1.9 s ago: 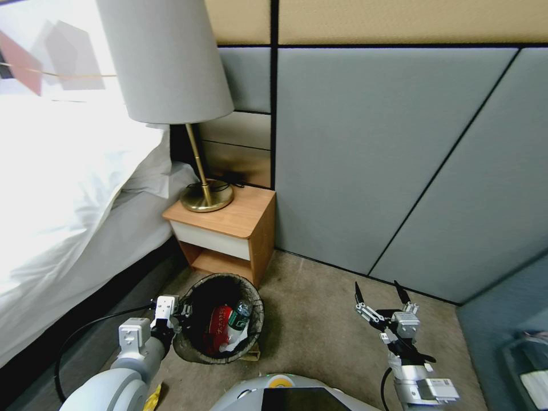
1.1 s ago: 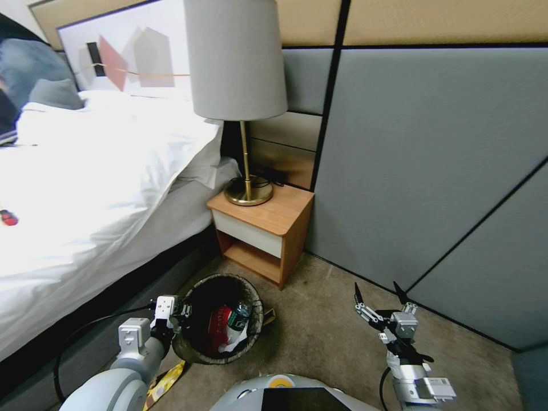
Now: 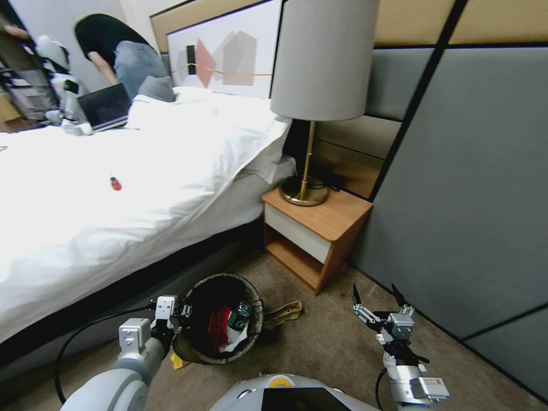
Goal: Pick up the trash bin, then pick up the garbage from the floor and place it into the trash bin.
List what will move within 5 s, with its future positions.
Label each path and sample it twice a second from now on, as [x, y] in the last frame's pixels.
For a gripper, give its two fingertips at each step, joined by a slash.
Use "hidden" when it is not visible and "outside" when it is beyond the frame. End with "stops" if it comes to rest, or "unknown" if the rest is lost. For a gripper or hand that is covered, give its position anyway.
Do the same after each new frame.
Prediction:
brown cardboard scrap: [281, 316] [295, 317] [312, 321] [319, 323] [325, 325] stops
robot's right gripper: [390, 286]/[353, 286] [389, 286]/[353, 287] [390, 288]/[353, 288] [386, 292]/[351, 291] [363, 287]/[334, 293] [344, 287]/[322, 301] [324, 283]/[308, 301] [318, 294]/[309, 316] [317, 300]/[310, 321] [321, 308]/[314, 329] [321, 311]/[313, 331]

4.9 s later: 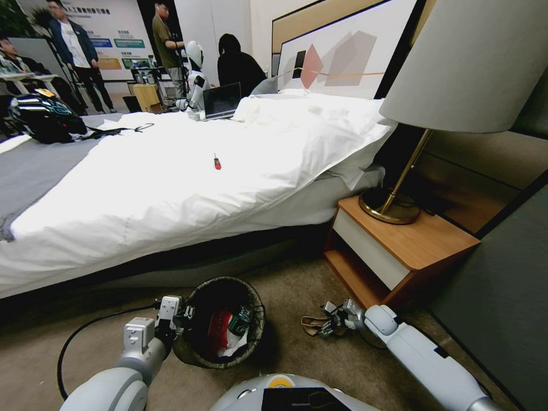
brown cardboard scrap: [325, 325] [325, 326] [325, 326] [324, 326] [324, 326] [323, 315] [322, 280] [309, 251] [279, 254] [255, 263] [239, 282]
robot's right gripper: [321, 310]/[313, 329] [320, 316]/[312, 336] [320, 319]/[313, 336] [317, 323]/[314, 329] [316, 325]/[316, 325] [315, 313]/[315, 313] [315, 264]/[315, 265] [305, 233]/[305, 233] [271, 242]/[271, 242] [242, 260]/[242, 260] [224, 283]/[224, 283]

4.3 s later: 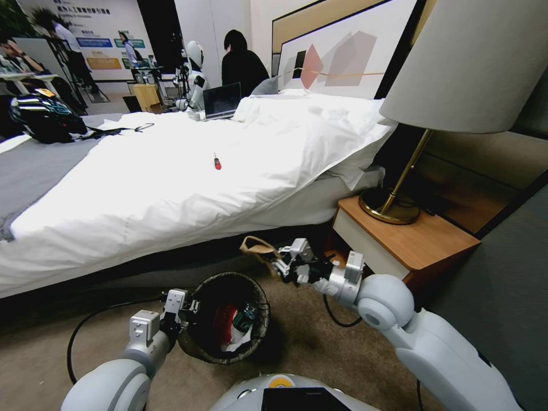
brown cardboard scrap: [262, 255] [245, 274] [229, 293] [228, 307] [223, 322] [215, 332] [215, 332] [213, 333] [212, 334] stops
robot's right gripper: [254, 252]/[254, 252] [231, 276]/[231, 276] [223, 291]/[222, 292] [226, 293]/[218, 306] [233, 284]/[214, 318] [239, 272]/[219, 306] [265, 239]/[242, 264] [323, 214]/[295, 226] [352, 237]/[320, 241] [353, 249]/[322, 252] [354, 250]/[323, 253]

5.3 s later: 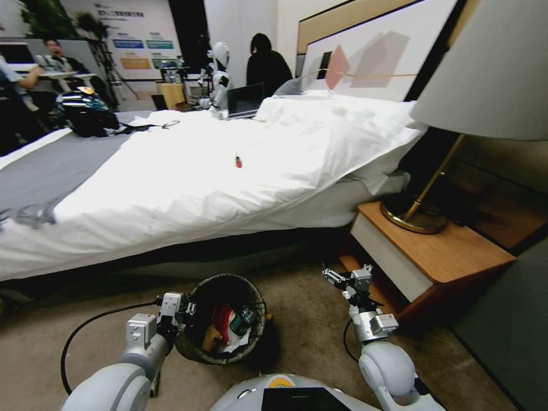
yellow snack wrapper: [253, 319] [265, 317] [285, 316] [303, 318] [314, 322] [319, 324] stops
robot's right gripper: [353, 251]/[322, 254] [351, 252]/[320, 256] [350, 252]/[320, 256] [351, 252]/[320, 256] [356, 257]/[327, 262] [352, 268]/[328, 277] [337, 287]/[318, 298] [328, 302]/[312, 316] [321, 309]/[306, 324] [324, 313]/[309, 327] [326, 316]/[311, 330]

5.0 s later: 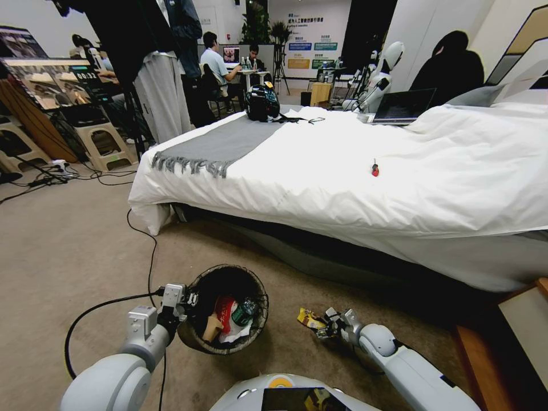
yellow snack wrapper: [319, 324] [319, 324] [319, 324] [319, 324] [319, 325] [319, 324] [316, 304] [304, 271] [278, 262] [242, 278] [233, 291]
robot's right gripper: [326, 316]/[311, 330] [327, 317]/[311, 331] [325, 319]/[310, 333] [322, 321]/[310, 333] [316, 325]/[312, 329] [316, 326]/[316, 326] [314, 300]/[314, 300] [301, 261]/[301, 261] [271, 250]/[271, 250] [232, 278]/[232, 278] [226, 291]/[226, 291]

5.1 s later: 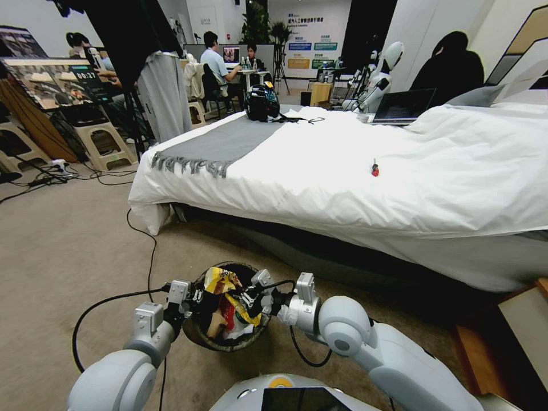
black-lined trash bin: [227, 307] [227, 307] [227, 306] [226, 304] [224, 303] [221, 301] [218, 297] [219, 294] [217, 287] stops
brown cardboard scrap: [217, 324] [216, 324] [216, 323] [216, 322] [214, 321] [211, 319] [208, 315] [209, 312] [207, 304] stops
yellow snack wrapper: [232, 293] [231, 295] [231, 317] [228, 309] [227, 308] [224, 306] [221, 302] [221, 298] [220, 291] stops
robot's left gripper: [203, 281]/[205, 281] [204, 281]/[206, 281] [204, 280]/[206, 281] [204, 278]/[206, 279] [200, 279]/[202, 279] [196, 277]/[198, 277] [193, 272]/[195, 272] [193, 271]/[195, 271] [192, 264]/[194, 264] stops
robot's right gripper: [226, 292]/[226, 292] [232, 283]/[220, 293] [238, 274]/[213, 295] [253, 250]/[228, 267] [316, 222]/[288, 230] [357, 242]/[326, 246] [355, 260]/[323, 262] [356, 256]/[324, 258] [352, 257]/[321, 258] stops

